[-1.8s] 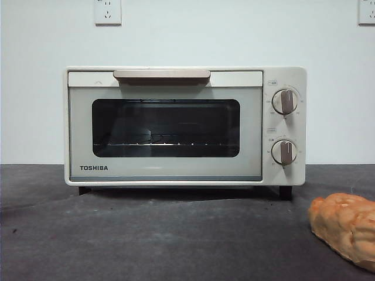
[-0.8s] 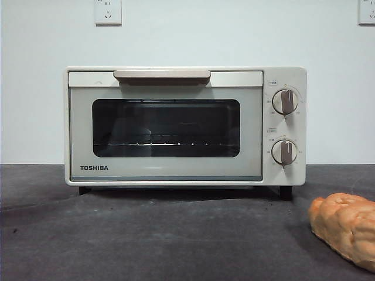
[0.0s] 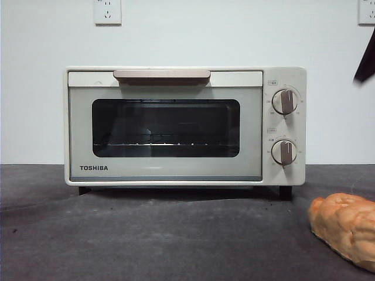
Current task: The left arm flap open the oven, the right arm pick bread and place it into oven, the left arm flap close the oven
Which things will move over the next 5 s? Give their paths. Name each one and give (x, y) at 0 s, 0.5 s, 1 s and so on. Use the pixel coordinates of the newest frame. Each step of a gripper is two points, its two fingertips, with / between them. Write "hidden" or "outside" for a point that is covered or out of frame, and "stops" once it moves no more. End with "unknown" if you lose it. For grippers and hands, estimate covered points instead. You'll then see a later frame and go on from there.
golden bread loaf: (350, 230) (350, 230) (350, 218) (349, 145) (348, 49) (351, 23) (352, 23) (352, 23) (352, 23) (350, 23) (312, 39)
oven door with glass window: (166, 125) (166, 125) (166, 125) (166, 125) (166, 125) (166, 125) (166, 125) (165, 125) (161, 133) (158, 178) (157, 200)
left gripper: outside outside outside outside (80, 22)/(83, 18) (133, 48)/(137, 45) (152, 70)/(156, 68) (162, 73)/(167, 70) (173, 90)/(178, 87) (156, 74)/(162, 71) outside
right gripper: (357, 81)/(374, 79) (318, 202)/(374, 191) (328, 223)/(374, 209) (334, 149)/(371, 138) (333, 51)/(368, 44) (343, 24)/(373, 20) (344, 24)/(374, 19) (345, 25)/(374, 20) (345, 25)/(374, 20) (343, 24)/(373, 20) (293, 38)/(331, 38)

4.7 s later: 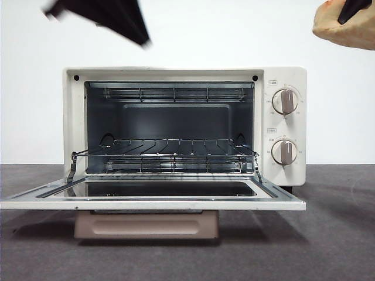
golden bread loaf: (349, 23) (280, 52) (227, 102) (193, 135) (192, 137) (192, 137) (192, 137) (192, 137) (192, 137) (192, 136) (194, 130)
oven door with glass window: (157, 200) (157, 200) (157, 200) (157, 200) (157, 200) (157, 200) (157, 200) (157, 200) (157, 200) (157, 199) (158, 170)
left gripper: (143, 46)/(148, 42) outside outside outside outside outside outside (3, 129)/(6, 125) (20, 207)/(23, 205) (30, 214)/(34, 210) (45, 191)/(49, 186)
right gripper: (341, 23)/(371, 20) (252, 52)/(295, 54) (208, 94)/(243, 99) (177, 125)/(214, 134) (169, 108)/(222, 118) (210, 13)/(264, 39) outside outside outside outside outside

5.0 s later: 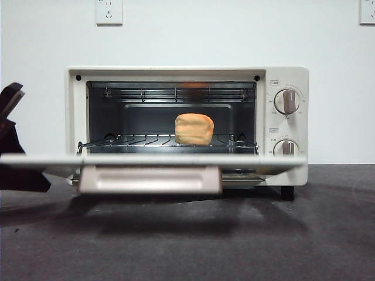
oven door with glass window: (158, 169) (162, 126) (166, 125) stops
left gripper: (45, 190)/(49, 185) (63, 146)/(66, 142) (66, 115)/(68, 111) (64, 101)/(66, 97) outside outside outside outside outside outside outside

